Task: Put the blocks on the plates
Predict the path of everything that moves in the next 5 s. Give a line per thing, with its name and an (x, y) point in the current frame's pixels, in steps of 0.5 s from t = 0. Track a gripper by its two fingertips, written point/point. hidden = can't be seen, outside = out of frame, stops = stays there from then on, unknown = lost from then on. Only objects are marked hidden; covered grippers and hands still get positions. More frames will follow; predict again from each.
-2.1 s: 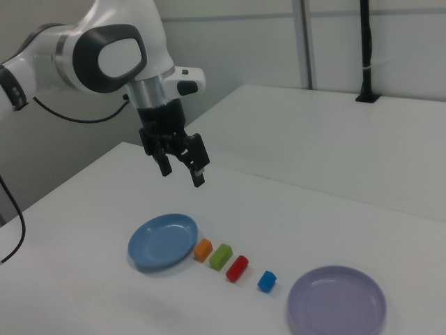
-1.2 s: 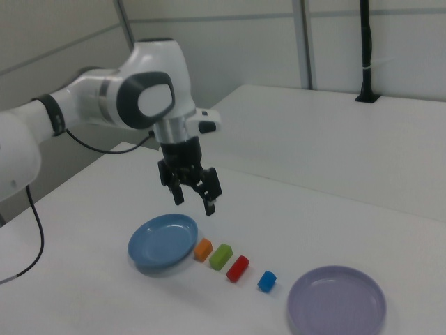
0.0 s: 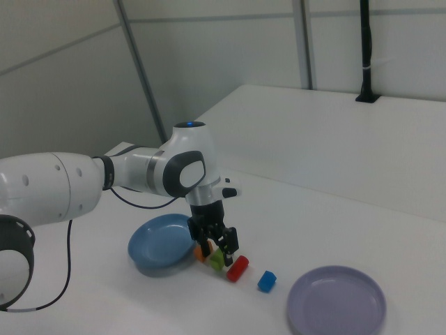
green block: (221, 257) (215, 247) (208, 237) (186, 234) (171, 238) (168, 243) (168, 244) (168, 244) (169, 244) (170, 244) (175, 244)
red cylinder block: (237, 269) (240, 270) (244, 271) (242, 270) (242, 270) (245, 271) stops
gripper: (228, 264)/(207, 256) (223, 266)/(209, 260) (219, 255)/(211, 251) (180, 235)/(172, 232) (177, 242)/(168, 240) (183, 241)/(165, 237) (223, 249)/(201, 242) (231, 259)/(207, 251) (209, 255)/(191, 247) (212, 256)/(194, 248) (214, 256)/(196, 246)

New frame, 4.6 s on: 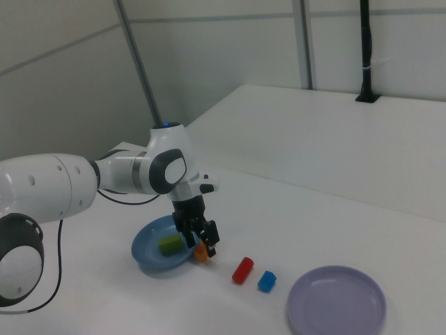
orange block: (203, 251) (209, 252) (211, 253) (212, 253) (213, 253) (213, 253) (213, 253) (211, 251) (209, 248) (202, 244) (190, 239)
blue plate: (167, 243) (173, 243) (176, 244) (176, 244) (176, 244) (176, 244) (176, 244) (174, 243) stops
gripper: (212, 255)/(193, 247) (217, 257)/(198, 246) (222, 257)/(203, 243) (226, 248)/(205, 234) (240, 262)/(219, 246) (235, 257)/(223, 237) (213, 266)/(222, 244) (195, 274)/(207, 255) (205, 272)/(212, 260) (195, 241)/(196, 228) (171, 241)/(164, 234)

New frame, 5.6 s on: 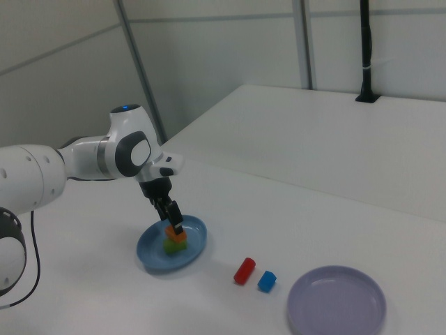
red cylinder block: (245, 271) (247, 271) (249, 272) (251, 272) (274, 266) (296, 275) (314, 298) (313, 297) stops
gripper: (179, 233)/(166, 220) (233, 233)/(209, 223) (247, 278)/(227, 268) (252, 278)/(243, 273) (262, 262)/(253, 257) (317, 299)/(305, 291) (315, 304)/(303, 296) (311, 293)/(285, 278) (274, 279)/(246, 264) (277, 290)/(256, 278) (272, 287)/(255, 278)

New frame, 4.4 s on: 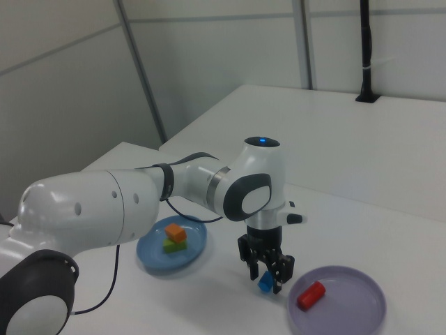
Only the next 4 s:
blue block: (267, 281) (267, 281) (268, 280) (271, 274) (283, 280) (298, 293) (314, 305) stops
gripper: (277, 291)/(256, 279) (271, 287)/(255, 278) (277, 293)/(259, 283) (275, 291)/(263, 285) (299, 273)/(286, 266) (325, 305)/(312, 297) (328, 297)/(299, 281) (253, 231)/(227, 217) (192, 192)/(167, 179)

